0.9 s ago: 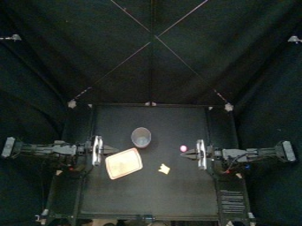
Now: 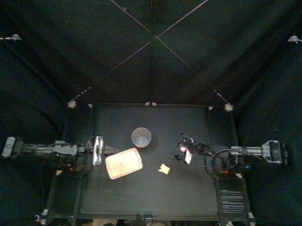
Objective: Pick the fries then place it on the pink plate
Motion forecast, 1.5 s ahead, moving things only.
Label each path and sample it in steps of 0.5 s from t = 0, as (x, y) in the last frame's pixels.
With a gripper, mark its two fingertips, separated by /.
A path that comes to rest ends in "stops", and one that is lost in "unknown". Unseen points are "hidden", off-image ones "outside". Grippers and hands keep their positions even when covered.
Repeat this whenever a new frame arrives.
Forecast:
right gripper: (175, 157)/(175, 156) (175, 168)/(176, 166) (172, 169)/(174, 165) (164, 173)/(169, 164)

